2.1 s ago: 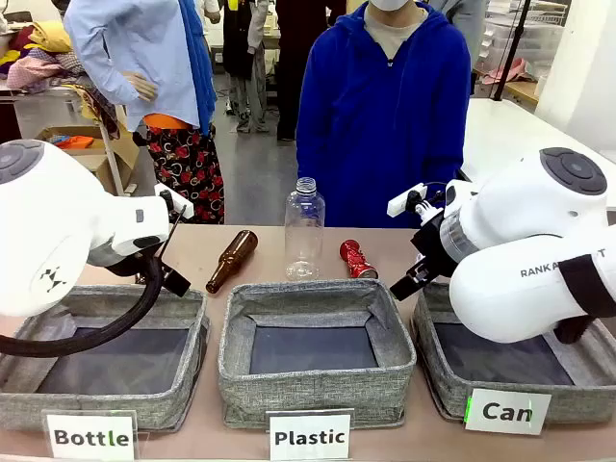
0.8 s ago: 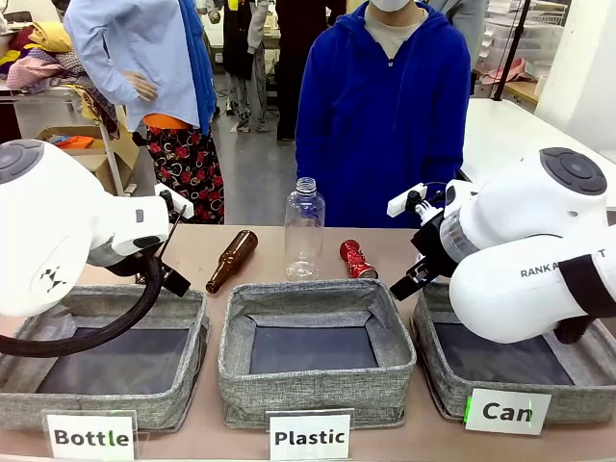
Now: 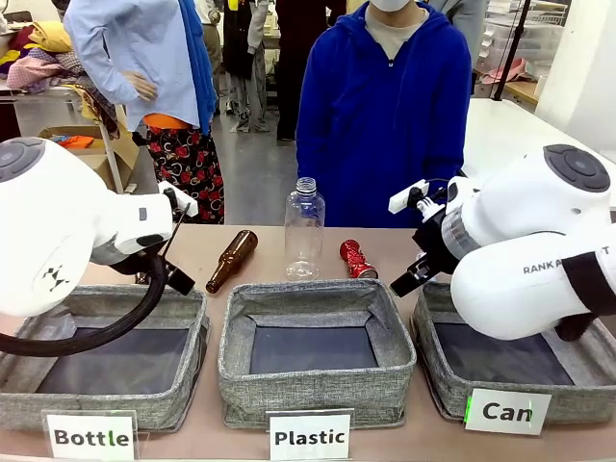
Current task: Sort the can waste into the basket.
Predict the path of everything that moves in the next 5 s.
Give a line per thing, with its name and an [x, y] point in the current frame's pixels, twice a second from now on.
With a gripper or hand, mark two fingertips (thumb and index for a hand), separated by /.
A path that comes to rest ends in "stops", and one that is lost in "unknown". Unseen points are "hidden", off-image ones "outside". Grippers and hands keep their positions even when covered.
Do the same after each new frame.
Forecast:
brown glass bottle: [233, 259] [233, 259] [233, 259] [233, 259] [233, 259] [233, 259] [231, 256] [225, 248] [219, 241] [183, 279] [155, 342]
hand on the left: outside outside outside outside outside outside [286, 204]/[273, 209] [265, 214]/[243, 217] [244, 223]/[213, 225] [205, 264]/[168, 266] [179, 313]/[148, 324]
robot's left gripper: [195, 288]/[161, 266] [229, 255]/[195, 242] [94, 206]/[92, 221] outside outside outside outside outside outside outside outside
robot's right gripper: [426, 264]/[394, 286] [426, 255]/[392, 258] [517, 251]/[512, 230] outside outside outside outside [591, 244]/[558, 218] [587, 241]/[541, 228] [565, 241]/[520, 236] [529, 248]/[490, 247]

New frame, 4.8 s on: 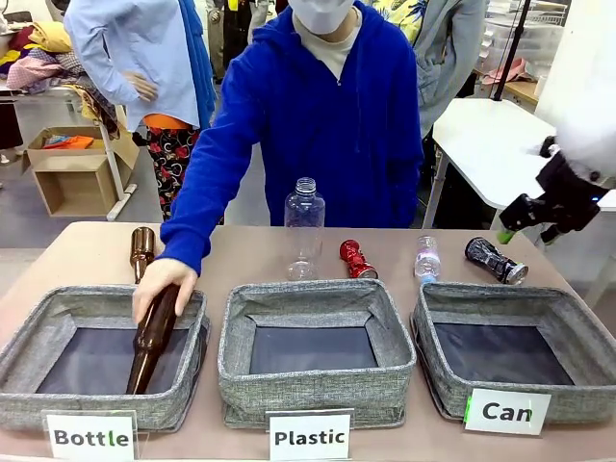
brown glass bottle: [154, 336] [157, 351] stops
small water bottle with pink label: [427, 261] [427, 261] [427, 261] [427, 261] [427, 261] [427, 261] [427, 261] [427, 261] [428, 261] [424, 269] [386, 297]
crushed black can: [496, 261] [496, 261] [496, 260] [497, 259] [496, 259] [491, 258] [497, 252] [524, 232] [556, 255] [558, 291] [526, 317]
hand on the left: [178, 314]/[138, 321] [180, 313]/[164, 328] outside outside outside outside outside outside outside outside outside
hand on the right: outside outside outside outside outside outside outside outside [401, 224]/[407, 230] [408, 258]/[419, 259] [373, 280]/[379, 288]
robot's left gripper: outside outside outside outside outside outside/[19, 249] [62, 239]/[71, 278] [49, 229]/[61, 269] stops
robot's right gripper: [542, 243]/[501, 240] [515, 250]/[479, 251] [500, 258]/[469, 262] [500, 259]/[470, 262] [488, 265]/[478, 266] [483, 266]/[483, 266] [492, 262]/[478, 264] [520, 233]/[507, 234] [543, 267]/[538, 272] [555, 292]/[559, 304] [555, 280]/[561, 302]

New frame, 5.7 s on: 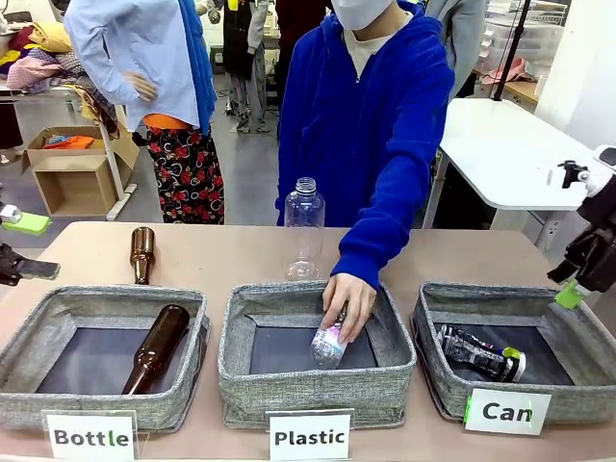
brown glass bottle: [142, 254] [142, 254] [142, 254] [142, 254] [142, 254] [142, 254] [142, 254] [144, 251] [148, 245] [152, 238] [143, 261]
hand on the left: outside outside outside outside outside outside [250, 224]/[238, 228] [200, 220]/[185, 223] [189, 218]/[170, 224] [177, 215]/[154, 225] [193, 208]/[173, 219]
hand on the right: [324, 310]/[322, 328] [355, 264]/[360, 274] [379, 228]/[391, 231] outside outside outside outside outside outside outside outside
robot's left gripper: [50, 230]/[61, 270] [50, 230]/[61, 270] [50, 230]/[61, 270] [50, 230]/[61, 270] [50, 230]/[61, 270] [50, 230]/[61, 270] [50, 230]/[61, 270] [90, 229]/[89, 263] [137, 210]/[121, 241] outside outside
robot's right gripper: [556, 282]/[561, 302] [559, 262]/[582, 241] [553, 223]/[582, 182] stops

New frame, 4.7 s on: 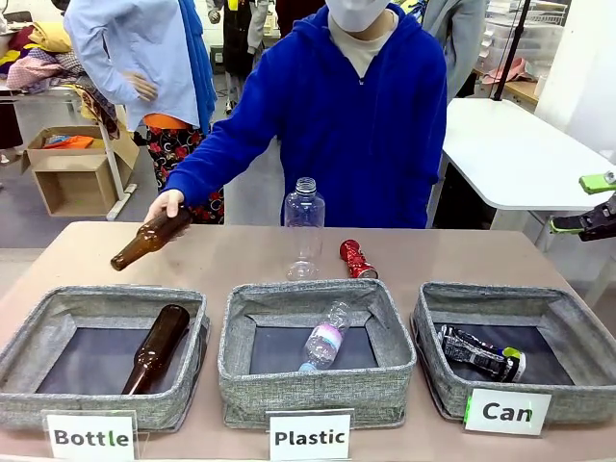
brown glass bottle: [154, 236] [136, 277] [118, 318] [103, 351] stops
large clear plastic bottle: [304, 231] [304, 231] [304, 231] [304, 231] [304, 231] [304, 231] [304, 231] [304, 231] [304, 231] [310, 218] [333, 234]
hand on the left: [172, 215]/[148, 225] [207, 204]/[189, 214] [242, 193]/[229, 203] [269, 184]/[262, 194] outside outside outside [305, 206]/[293, 213] [314, 230]/[288, 243] [326, 239]/[287, 253] [307, 226]/[295, 261]
robot's right gripper: [553, 226]/[581, 185] [553, 226]/[581, 185] [552, 226]/[581, 185] [552, 226]/[581, 185] [549, 227]/[576, 187] [435, 252]/[418, 237] [417, 262]/[395, 253] [413, 242]/[385, 235] [410, 242]/[382, 230] [541, 255]/[531, 230] [536, 260]/[526, 231]

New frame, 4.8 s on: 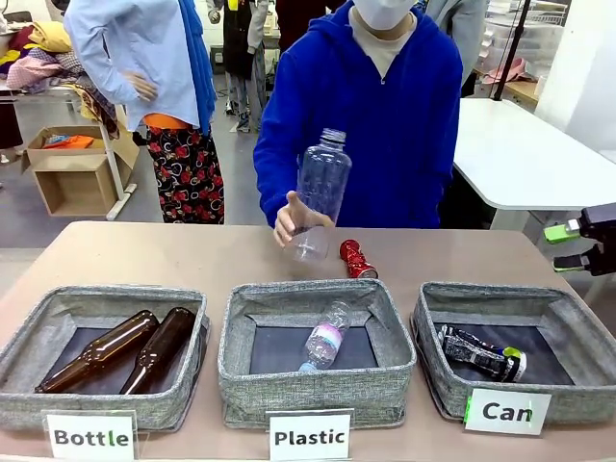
large clear plastic bottle: [320, 197] [328, 288] [318, 331] [308, 342] stops
small water bottle with pink label: [325, 339] [326, 341] [340, 342] [364, 343] [356, 337] stops
hand on the left: [333, 225]/[291, 234] [310, 280]/[290, 300] [319, 274]/[299, 283] [328, 205]/[319, 212] outside outside outside outside outside outside outside
robot's right gripper: [552, 266]/[544, 236] [489, 247]/[472, 222] [509, 249]/[493, 221] [479, 250]/[456, 226] [405, 247]/[368, 236] [372, 260]/[335, 257] [369, 269]/[333, 271] [369, 272]/[333, 277] [355, 277]/[341, 279] [349, 280]/[345, 281] [347, 282]/[347, 282]

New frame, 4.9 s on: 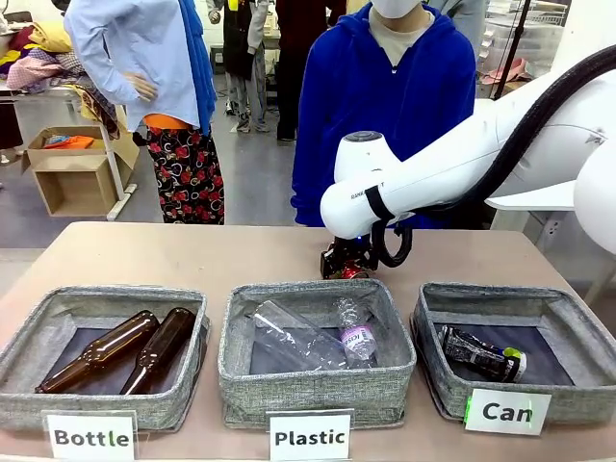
crushed red can: [348, 265] [353, 261] [416, 236] [492, 260] [539, 292] [539, 296] [522, 341] [512, 368] [510, 377] stops
robot's right gripper: [347, 282]/[347, 282] [350, 279]/[350, 279] [405, 264]/[405, 264] [480, 291]/[480, 291] [528, 325]/[528, 325] [523, 317]/[525, 328] [518, 312]/[521, 328] [518, 305]/[521, 327] [494, 304]/[488, 297] [472, 225]/[490, 181] [467, 217]/[489, 170]

